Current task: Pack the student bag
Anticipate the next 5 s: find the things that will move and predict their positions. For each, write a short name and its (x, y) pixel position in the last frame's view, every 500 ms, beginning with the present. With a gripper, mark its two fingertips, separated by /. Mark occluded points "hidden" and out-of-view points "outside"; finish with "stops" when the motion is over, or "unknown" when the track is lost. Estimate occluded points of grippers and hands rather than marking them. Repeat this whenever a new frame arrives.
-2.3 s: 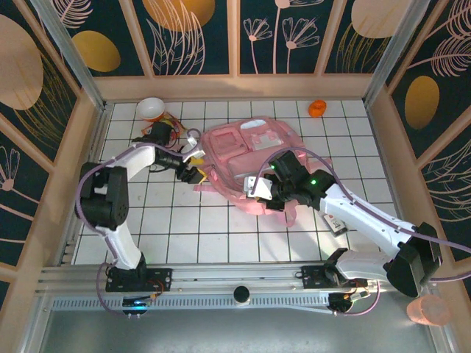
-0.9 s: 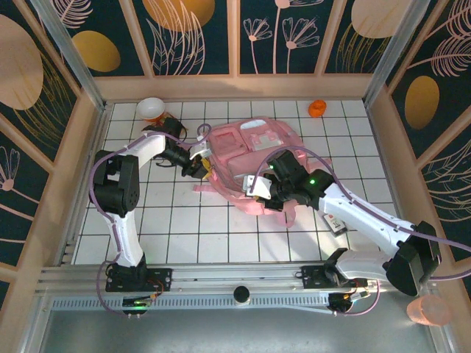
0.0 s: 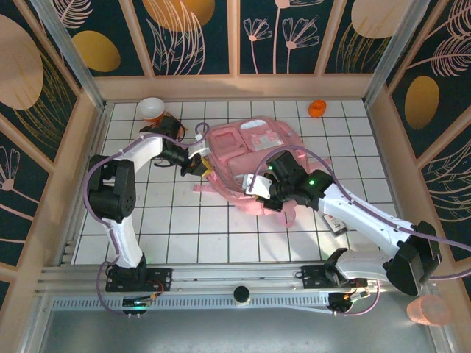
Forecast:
robot's left gripper: (210, 171)/(210, 171) (215, 176)/(215, 176) (219, 173)/(219, 173) (219, 175)/(219, 175) (219, 174)/(219, 174) (221, 177)/(221, 177) (222, 177)/(222, 177) (222, 176)/(222, 176) (224, 174)/(224, 174) (233, 179)/(233, 180) (243, 177)/(247, 192)
robot's right gripper: (257, 196)/(257, 196) (250, 186)/(250, 186) (241, 182)/(243, 180) (243, 167)/(251, 167) (253, 168)/(259, 178) (258, 170)/(263, 182) (269, 175)/(272, 187) (270, 172)/(272, 183) (272, 173)/(272, 175) (269, 172)/(269, 172) (264, 165)/(265, 167)

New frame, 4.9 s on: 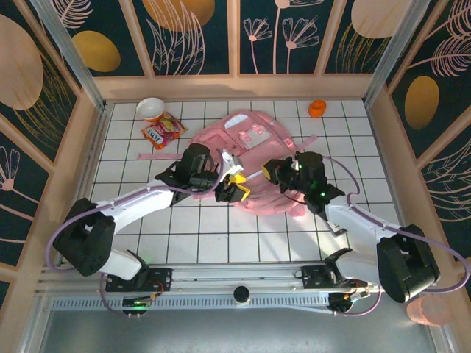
robot's left gripper: (245, 181)/(249, 191) (233, 169)/(234, 192) (236, 181)/(233, 199) (239, 177)/(239, 177) (239, 168)/(242, 186) (245, 172)/(242, 191) (247, 179)/(243, 193) (249, 174)/(249, 174) (246, 178)/(246, 178) (248, 165)/(253, 185) (259, 175)/(259, 175)
robot's right gripper: (262, 166)/(262, 166) (270, 168)/(274, 173) (271, 170)/(275, 175) (273, 173)/(278, 177) (272, 183)/(278, 187) (272, 182)/(278, 186) (272, 181)/(278, 186) (277, 175)/(282, 180) (273, 167)/(278, 174) (272, 167)/(272, 167) (273, 165)/(273, 165)

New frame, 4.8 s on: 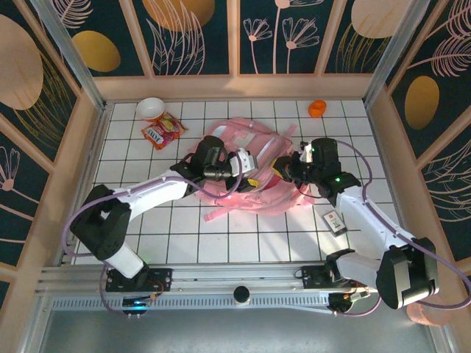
pink backpack: (246, 166) (245, 164) (234, 162) (230, 162) (232, 162) (232, 162) (230, 162) (228, 162) (227, 166) stops
robot's left gripper: (254, 163)/(257, 181) (255, 171)/(256, 171) (247, 163)/(248, 164) (247, 164)/(248, 165) (248, 163)/(249, 164) (249, 163)/(250, 164) (251, 162)/(251, 162) (249, 171)/(249, 171) (253, 171)/(253, 171) stops
robot's right gripper: (271, 166)/(271, 166) (273, 162)/(275, 164) (276, 165)/(282, 169) (256, 188)/(263, 188) (253, 182)/(261, 182) (256, 180)/(259, 180) (265, 177)/(265, 177) (270, 175)/(275, 175) (255, 183)/(265, 182) (258, 184)/(268, 182) (257, 191)/(267, 188)

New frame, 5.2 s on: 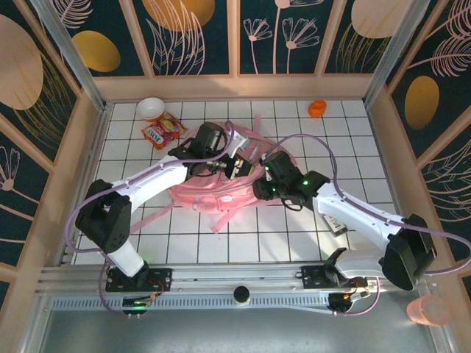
pink backpack: (227, 168) (227, 168) (227, 168) (227, 168) (227, 167) (225, 167) (222, 168) (221, 169) (219, 169) (218, 169) (216, 169)
robot's left gripper: (252, 167)/(252, 168) (252, 166)/(252, 166) (252, 166)/(252, 166) (251, 166)/(252, 166) (249, 167)/(249, 167) (243, 166)/(249, 176) (227, 169)/(237, 192) (222, 176)/(227, 196) (226, 187)/(226, 194) (226, 190)/(226, 190) (218, 190)/(218, 190)
robot's right gripper: (257, 188)/(266, 185) (262, 181)/(267, 180) (259, 183)/(265, 182) (261, 182)/(262, 182) (262, 183)/(262, 183) (259, 189)/(259, 189) (244, 193)/(244, 193) (236, 195)/(236, 195) (234, 197)/(234, 197) (250, 190)/(250, 190) (246, 193)/(246, 193)

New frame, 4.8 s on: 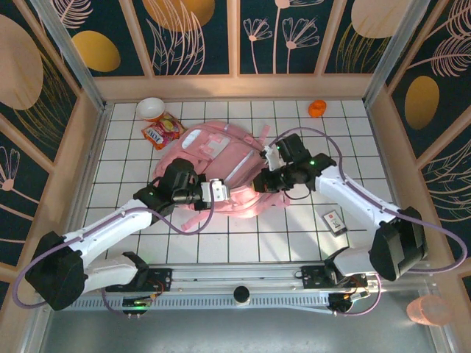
pink backpack: (218, 169) (213, 170) (212, 171) (214, 171) (213, 173) (214, 175) (213, 176) (211, 178) (209, 179) stops
robot's left gripper: (225, 190)/(225, 190) (205, 179)/(209, 196) (227, 191)/(228, 205) (225, 195)/(225, 195) (207, 192)/(208, 198) (220, 191)/(222, 208) (224, 190)/(224, 190) (215, 183)/(219, 198) (236, 185)/(238, 199) (233, 191)/(233, 191) (229, 196)/(229, 196)
robot's right gripper: (254, 188)/(254, 188) (235, 198)/(235, 198) (233, 200)/(233, 200) (253, 187)/(253, 187) (244, 194)/(244, 194) (236, 199)/(236, 199) (249, 190)/(249, 190) (249, 191)/(249, 191) (243, 192)/(243, 192) (258, 178)/(258, 178) (260, 169)/(262, 169)

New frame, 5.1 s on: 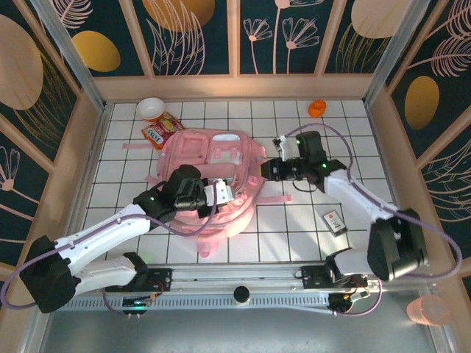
robot's left gripper: (228, 196)/(228, 196) (228, 195)/(228, 195) (228, 195)/(228, 195) (229, 195)/(229, 195) (229, 192)/(229, 192) (232, 197)/(232, 197) (233, 195)/(233, 195) (235, 183)/(239, 198) (219, 182)/(224, 204) (222, 195)/(222, 195) (219, 193)/(219, 193)
robot's right gripper: (259, 170)/(263, 170) (251, 195)/(254, 185) (242, 199)/(243, 190) (241, 195)/(241, 193) (251, 184)/(251, 184) (256, 174)/(256, 174) (259, 169)/(260, 169) (272, 160)/(277, 157) (264, 180)/(268, 172) (258, 184)/(262, 176) (247, 192)/(250, 180)

